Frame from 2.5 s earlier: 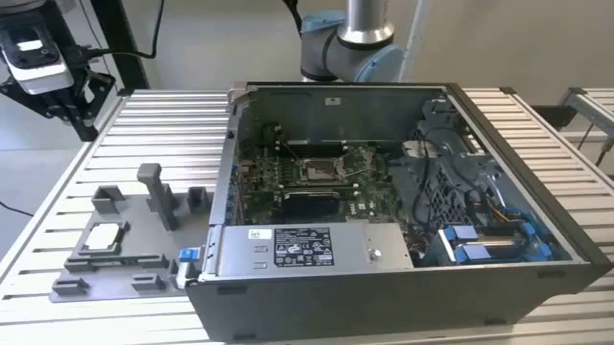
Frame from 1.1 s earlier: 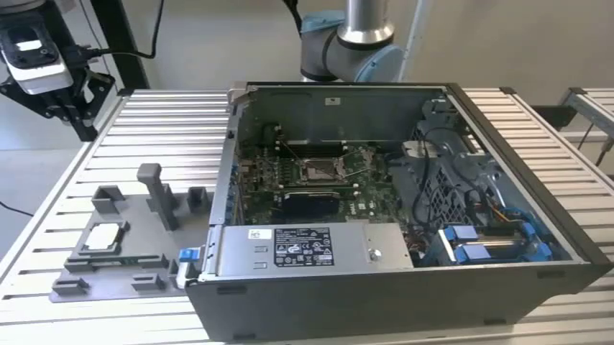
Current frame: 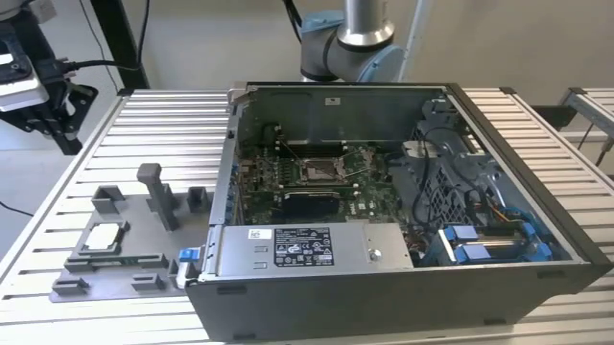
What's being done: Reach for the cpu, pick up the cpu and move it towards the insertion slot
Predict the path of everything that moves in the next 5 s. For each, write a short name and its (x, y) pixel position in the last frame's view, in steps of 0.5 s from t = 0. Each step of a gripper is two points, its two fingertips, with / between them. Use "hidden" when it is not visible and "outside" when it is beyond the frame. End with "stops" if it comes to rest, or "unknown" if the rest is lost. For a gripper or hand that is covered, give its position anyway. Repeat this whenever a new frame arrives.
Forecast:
gripper: (72, 147)/(72, 147) (67, 150)/(67, 150) (64, 150)/(64, 150) (64, 150)/(64, 150) (64, 150)/(63, 150) (94, 143)/(23, 144) (94, 143)/(23, 144) (94, 143)/(23, 144) (94, 143)/(23, 144) (96, 147)/(26, 148) (98, 151)/(29, 153)

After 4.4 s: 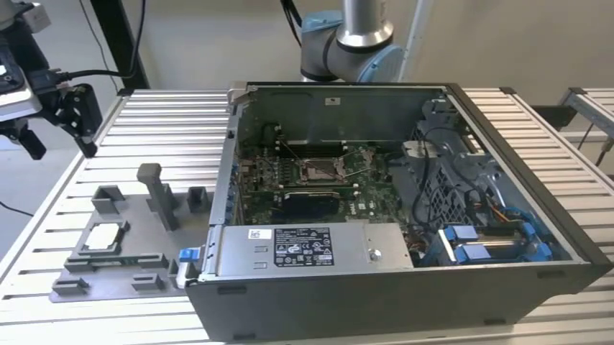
gripper: (96, 147)/(26, 148) (97, 151)/(29, 152) (100, 155)/(32, 156) (102, 158)/(35, 160) (102, 160)/(35, 162) (104, 165)/(38, 166) (106, 169)/(42, 171) (109, 173)/(45, 175) (111, 178)/(47, 180) (111, 183)/(49, 185) (112, 188)/(49, 190)

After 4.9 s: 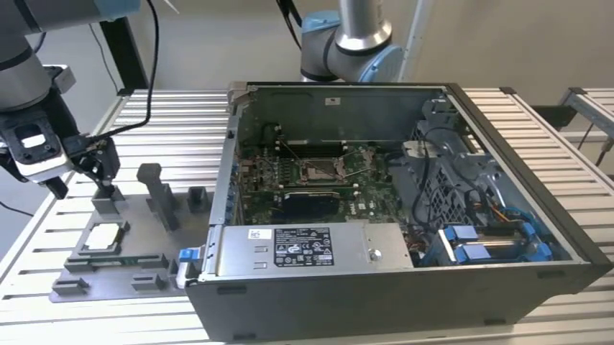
gripper: (112, 187)/(49, 189) (112, 192)/(49, 195) (112, 197)/(49, 199) (112, 201)/(50, 203) (114, 205)/(52, 207) (115, 209)/(54, 211) (115, 212)/(54, 215) (116, 215)/(56, 217) (117, 218)/(57, 220) (119, 222)/(60, 224) (121, 225)/(62, 227)

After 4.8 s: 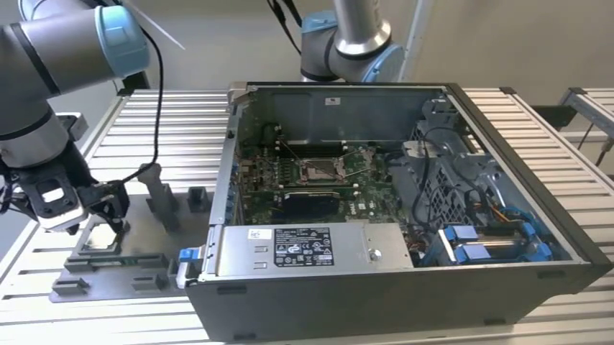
gripper: (120, 223)/(61, 226) (122, 226)/(63, 229) (122, 228)/(64, 231) (123, 229)/(66, 231) (124, 230)/(67, 233) (124, 231)/(68, 233) (124, 231)/(68, 233) (124, 231)/(68, 233) (99, 236)/(99, 236) stops

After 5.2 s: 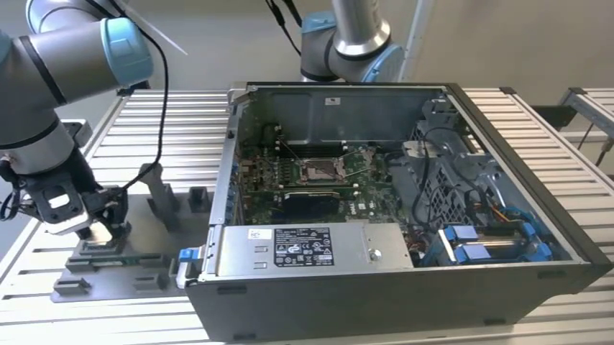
silver square CPU: (102, 232) (95, 224) (88, 215) (82, 207) (74, 196) (66, 186) (58, 175) (48, 163) (37, 149) (31, 139) (28, 135)
gripper: (97, 232)/(97, 232) (92, 225)/(92, 225) (86, 216)/(86, 216) (80, 207)/(80, 207) (73, 197)/(73, 197) (66, 187)/(66, 187) (59, 175)/(59, 175) (51, 163)/(51, 163) (42, 150)/(42, 150) (35, 139)/(35, 139) (31, 134)/(31, 134)

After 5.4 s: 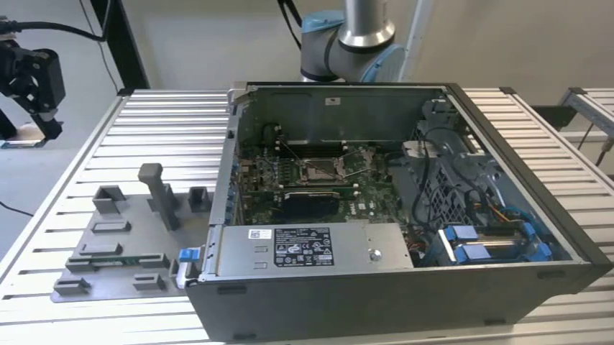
silver square CPU: (29, 134) (43, 134) (63, 132) (83, 131) (106, 131) (129, 130) (151, 129) (170, 128) (189, 127) (208, 127) (227, 127)
gripper: (32, 134)/(32, 134) (48, 134)/(48, 134) (69, 133)/(69, 133) (90, 133)/(90, 133) (110, 132)/(110, 132) (130, 132)/(130, 132) (154, 132)/(154, 132) (173, 131)/(173, 131) (192, 131)/(192, 131) (210, 131)/(210, 131) (228, 131)/(228, 131)

